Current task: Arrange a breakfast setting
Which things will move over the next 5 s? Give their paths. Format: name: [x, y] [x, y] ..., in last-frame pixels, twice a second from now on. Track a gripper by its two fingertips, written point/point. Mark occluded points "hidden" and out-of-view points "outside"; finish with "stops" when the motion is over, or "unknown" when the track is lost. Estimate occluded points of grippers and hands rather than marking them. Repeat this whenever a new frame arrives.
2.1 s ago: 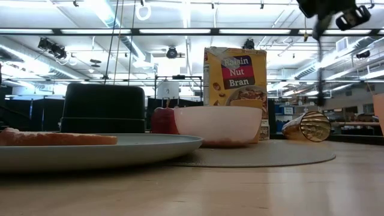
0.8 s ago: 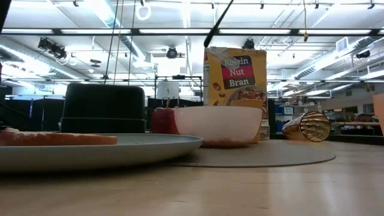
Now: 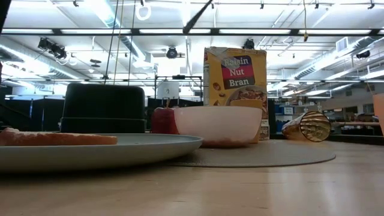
metal spoon: [205, 7] [187, 4] hidden hidden hidden hidden hidden [312, 103] [306, 118] [296, 131] [294, 138]
robot's right gripper: outside outside outside outside outside outside outside [336, 81]/[337, 82] [337, 114]/[338, 115] [315, 132]/[316, 133] [310, 138]/[316, 143]

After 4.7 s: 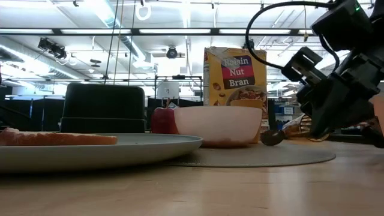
metal spoon: [292, 136] [295, 140] [293, 145] stops
amber textured drinking glass: [307, 127] [307, 127] [307, 127] [307, 127] [307, 127] [307, 127] [308, 125] [309, 111] [316, 96] [317, 109] [314, 113]
robot's right gripper: [309, 136]/[312, 138] [309, 138]/[317, 144] [308, 136]/[321, 146] [309, 77]/[316, 81] [307, 84]/[320, 91] [307, 107]/[316, 115] [304, 107]/[309, 114] [301, 98]/[302, 98] [322, 74]/[322, 74] [323, 91]/[323, 91] [320, 96]/[319, 96]

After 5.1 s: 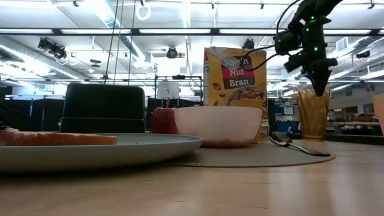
robot's left gripper: outside outside outside outside outside outside [146, 3]/outside [149, 5]/outside [151, 9]/outside [151, 9]/outside outside
robot's right gripper: [319, 96]/[319, 96] [320, 77]/[319, 77] [298, 34]/[298, 36] [278, 18]/[278, 18] outside outside outside [306, 0]/[305, 2] [311, 6]/[310, 7] [301, 25]/[301, 26] [296, 70]/[296, 70]

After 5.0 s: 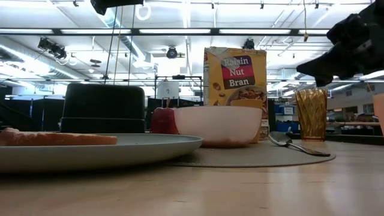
robot's left gripper: outside [141, 1]/outside outside [100, 27]/[92, 16] [90, 37]/[76, 25] [96, 47]/[85, 37] stops
robot's right gripper: [296, 70]/[296, 70] [300, 60]/[299, 61] [298, 56]/[297, 56] stops

